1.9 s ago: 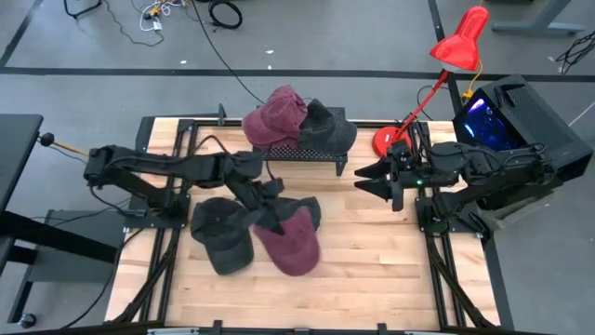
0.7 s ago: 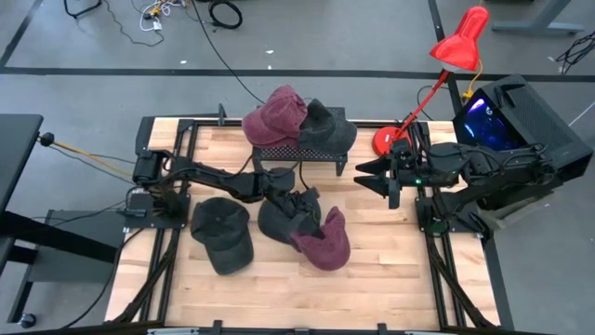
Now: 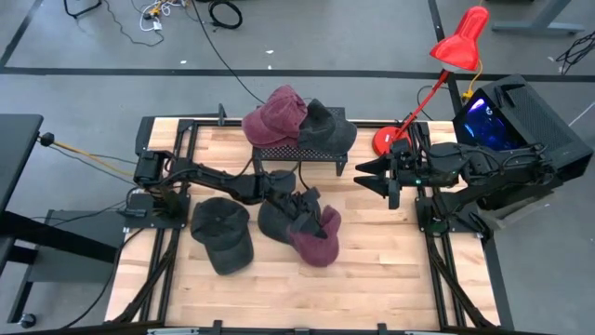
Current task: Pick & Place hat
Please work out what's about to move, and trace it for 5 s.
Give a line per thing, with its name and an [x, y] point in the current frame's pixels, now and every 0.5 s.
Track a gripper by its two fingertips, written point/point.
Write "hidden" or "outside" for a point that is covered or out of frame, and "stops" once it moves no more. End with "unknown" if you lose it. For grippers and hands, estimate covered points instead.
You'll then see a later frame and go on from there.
robot's left gripper: [327, 236]/[326, 238] [326, 238]/[324, 241] [325, 235]/[325, 240] [320, 237]/[320, 243] [319, 229]/[320, 237] [318, 225]/[319, 235] [307, 218]/[307, 228] [282, 211]/[281, 222] [272, 187]/[270, 200] [270, 181]/[270, 194] [262, 184]/[263, 197]
robot's right gripper: [354, 179]/[355, 169] [354, 179]/[355, 169] [354, 179]/[355, 169] [354, 181]/[355, 170] [354, 181]/[355, 170] [354, 181]/[355, 170] [354, 181]/[355, 170] [349, 197]/[351, 185] [334, 212]/[333, 200] [329, 213]/[325, 201] [326, 225]/[320, 214]

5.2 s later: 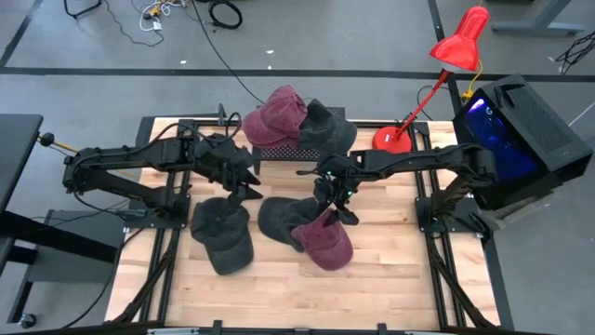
maroon cap: [324, 239] [324, 239] [324, 239] [323, 239] [309, 225] [292, 207] [293, 165] [288, 125] [275, 103] [272, 99] [271, 99]
robot's left gripper: [261, 184]/[263, 196] [262, 181]/[264, 194] [260, 181]/[262, 193] [251, 175]/[252, 187] [241, 171]/[239, 185] [229, 171]/[225, 185] [221, 179]/[219, 184] [220, 180]/[220, 181] stops
robot's right gripper: [324, 227]/[317, 217] [322, 228]/[316, 219] [319, 224]/[319, 223] [321, 225]/[321, 225] [324, 220]/[323, 220] [307, 192]/[307, 191] [301, 152]/[301, 152] [309, 98]/[309, 98] [280, 75]/[280, 75] [272, 61]/[272, 61] [264, 69]/[264, 69]

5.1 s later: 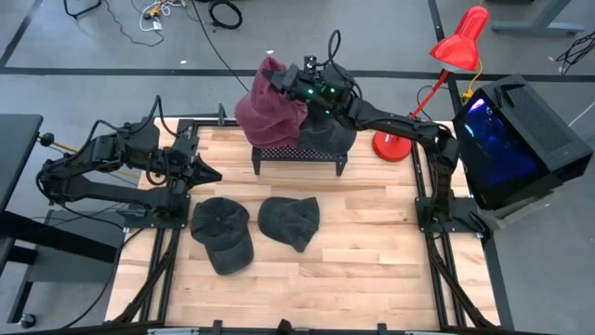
robot's right gripper: [263, 70]/[264, 70] [267, 68]/[267, 68] [262, 76]/[262, 76] [263, 80]/[263, 80] [264, 83]/[265, 85] [266, 79]/[267, 80] [266, 85]/[269, 88] [264, 86]/[271, 91] [262, 93]/[270, 94] [272, 89]/[280, 89] [288, 96]/[297, 91]

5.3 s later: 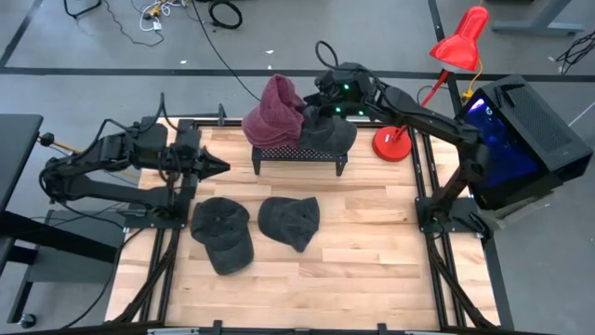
robot's left gripper: [230, 166]/[230, 168] [242, 167]/[242, 169] [241, 167]/[241, 169] [241, 164]/[242, 165] [241, 162]/[242, 164] [241, 164]/[241, 166] [244, 169]/[244, 171] [250, 177]/[250, 179] [253, 180]/[253, 182] [255, 185]/[260, 194] [252, 193]/[260, 205]
robot's right gripper: [295, 108]/[303, 100] [291, 111]/[292, 108] [281, 84]/[281, 84] [275, 85]/[275, 85] [270, 89]/[270, 89] [271, 102]/[271, 102] [290, 155]/[290, 155] [304, 190]/[304, 190] [308, 207]/[308, 207] [313, 206]/[313, 205] [335, 190]/[335, 190]

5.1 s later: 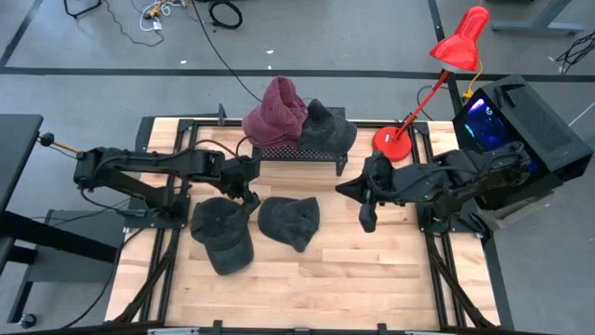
robot's left gripper: [253, 193]/[261, 205] [254, 205]/[263, 214] [255, 206]/[264, 214] [256, 207]/[265, 214] [260, 211]/[270, 217] [263, 211]/[271, 218] [263, 212]/[270, 219] [251, 206]/[258, 212] [236, 190]/[244, 200] [216, 201]/[226, 213] [213, 206]/[222, 220]

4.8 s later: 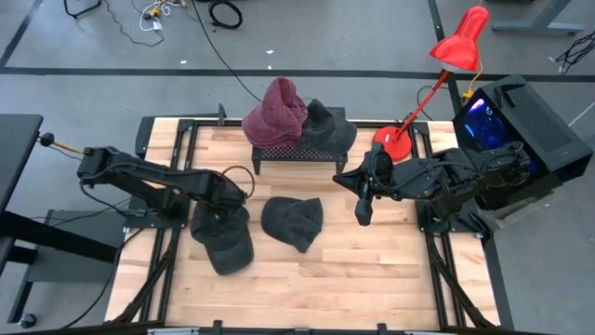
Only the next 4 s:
dark gray cap: [223, 234] [222, 234] [221, 234] [222, 239] [224, 239] [224, 239] [225, 238] [228, 239] [235, 222]
robot's left gripper: [211, 202]/[220, 216] [215, 210]/[222, 225] [213, 218]/[219, 233] [216, 223]/[221, 236] [220, 226]/[221, 230] [219, 224]/[221, 228] [220, 223]/[221, 227] [221, 218]/[222, 222] [225, 212]/[227, 216]

